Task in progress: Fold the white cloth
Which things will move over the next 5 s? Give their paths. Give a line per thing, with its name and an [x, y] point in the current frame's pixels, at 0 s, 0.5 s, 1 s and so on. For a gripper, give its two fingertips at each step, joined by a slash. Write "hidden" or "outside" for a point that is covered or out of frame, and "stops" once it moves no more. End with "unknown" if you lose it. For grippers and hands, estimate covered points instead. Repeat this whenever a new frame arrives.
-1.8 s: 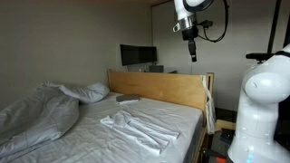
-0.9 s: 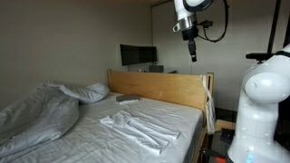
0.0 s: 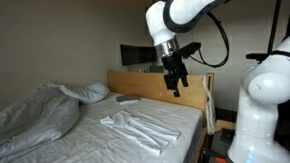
gripper: [186, 86]/[178, 95] [180, 125]/[164, 139] [172, 138]/[154, 146] [171, 141]/[154, 147] [168, 140]/[153, 144] [168, 140]/[153, 145] [166, 154]/[149, 158] [159, 161]/[143, 159] outside [158, 161]/[146, 152] [164, 154]/[153, 144]

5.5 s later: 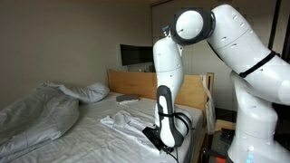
white cloth: [140, 131] [140, 131] [140, 131] [140, 131] [140, 132] [140, 132] [140, 132] [137, 131] [137, 131] [136, 129] [134, 120]
gripper: [167, 153]/[157, 143] [169, 152]/[159, 142] [161, 148]/[152, 138] [160, 151]/[153, 144] [156, 147]/[154, 145] [155, 148]/[154, 147] [155, 148]/[154, 147] [152, 136]/[151, 136] [152, 137]/[151, 137] [153, 129]/[152, 129] [148, 108]/[147, 109]

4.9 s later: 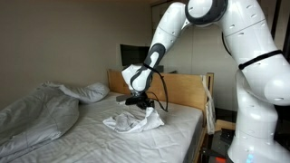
white cloth: [135, 122] [132, 116] [129, 117] [128, 119] [127, 119] [126, 121] [124, 122] stops
gripper: [150, 113]/[150, 113] [139, 100]/[138, 100] [134, 99]/[133, 99] [129, 105]/[128, 105] [129, 105]/[128, 105] [125, 104]/[124, 105] [119, 109]/[118, 109] [119, 113]/[118, 113] stops

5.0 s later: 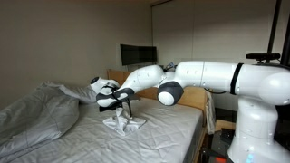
gripper: [120, 111]/[119, 111] [118, 107]/[117, 107] [122, 109]/[121, 109] [124, 108]/[119, 109] [123, 102]/[115, 105] [121, 103]/[112, 106] [126, 112]/[117, 116] [130, 113]/[122, 116] [134, 113]/[125, 117] [122, 108]/[112, 109] [119, 110]/[109, 109]

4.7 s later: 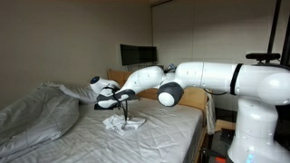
gripper: [119, 108]/[110, 108] [119, 110]/[109, 109] [120, 110]/[110, 109] [116, 109]/[106, 107] [111, 111]/[102, 106] [111, 107]/[102, 103] [114, 98]/[106, 96] [120, 84]/[112, 84] [125, 87]/[118, 87] [131, 89]/[125, 91] [131, 90]/[124, 92]

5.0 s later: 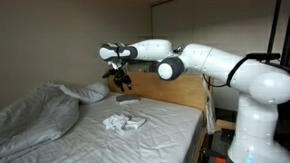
gripper: [131, 90]/[124, 92] [131, 100]/[125, 101] [129, 110]/[125, 108] [131, 115]/[130, 113] [129, 117]/[129, 113] [130, 120]/[130, 116] [131, 119]/[132, 113] [131, 119]/[131, 113] [130, 119]/[130, 113] [131, 119]/[132, 113] [131, 117]/[130, 111]

